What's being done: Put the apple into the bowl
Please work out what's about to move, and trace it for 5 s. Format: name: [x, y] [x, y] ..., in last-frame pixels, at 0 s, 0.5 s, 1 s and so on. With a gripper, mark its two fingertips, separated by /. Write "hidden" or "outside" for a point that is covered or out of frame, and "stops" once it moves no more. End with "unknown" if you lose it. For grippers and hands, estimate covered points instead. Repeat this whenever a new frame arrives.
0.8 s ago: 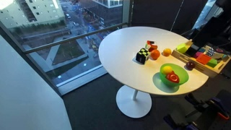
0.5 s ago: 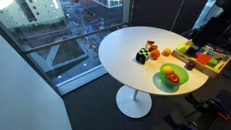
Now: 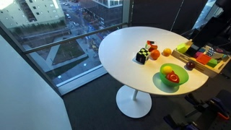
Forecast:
gripper: [202, 46]/[190, 55] [201, 43]/[188, 51] [201, 42]/[187, 48] [208, 45]/[193, 50] [202, 51]/[190, 56] [195, 52]/[186, 58] [195, 52]/[186, 58] [201, 55]/[189, 60] [210, 58]/[195, 61] [210, 62]/[193, 63] [206, 62]/[190, 63]

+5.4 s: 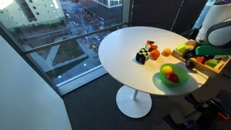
dark red apple: [190, 66] [190, 66] [190, 66] [190, 66] [190, 66] [190, 65] [185, 61] [184, 59] [182, 57] [181, 62] [181, 68]
gripper: [202, 63]/[186, 63] [200, 65]/[184, 63] [198, 67]/[183, 64] [198, 67]/[183, 63] [199, 68]/[184, 63] [195, 68]/[186, 65] [190, 64]/[181, 62] [188, 59]/[178, 58] [187, 59]/[177, 58] [188, 66]/[178, 67] [192, 69]/[176, 71]

